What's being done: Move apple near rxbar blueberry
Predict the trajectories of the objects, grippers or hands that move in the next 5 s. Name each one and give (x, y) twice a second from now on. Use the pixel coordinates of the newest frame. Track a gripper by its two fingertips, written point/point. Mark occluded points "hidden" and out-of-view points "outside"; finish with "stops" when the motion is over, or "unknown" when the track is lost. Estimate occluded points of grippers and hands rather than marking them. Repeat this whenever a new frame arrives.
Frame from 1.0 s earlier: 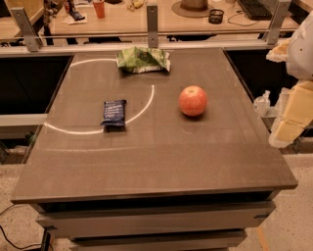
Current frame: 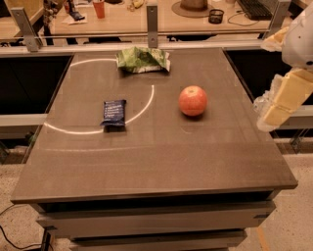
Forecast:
red apple: (193, 101) (193, 101) (193, 101) (193, 101) (193, 101) (193, 101) (193, 101) (193, 101) (193, 101) (189, 100) (186, 98)
robot gripper: (262, 127)/(263, 46) (241, 116)/(245, 47) (225, 113)/(232, 51) (213, 113)/(222, 54) (205, 116)/(214, 58) (197, 118)/(207, 62) (193, 119)/(203, 67) (190, 119)/(200, 72) (187, 119)/(197, 77) (183, 115)/(191, 80) (179, 111)/(184, 83)

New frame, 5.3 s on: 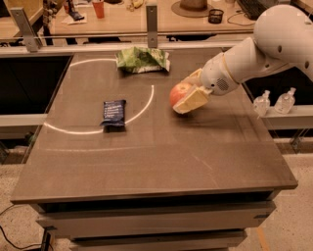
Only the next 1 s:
red apple: (183, 98) (164, 98) (144, 99)
robot gripper: (177, 109)/(180, 85) (158, 110)/(160, 86) (139, 111)/(139, 86)

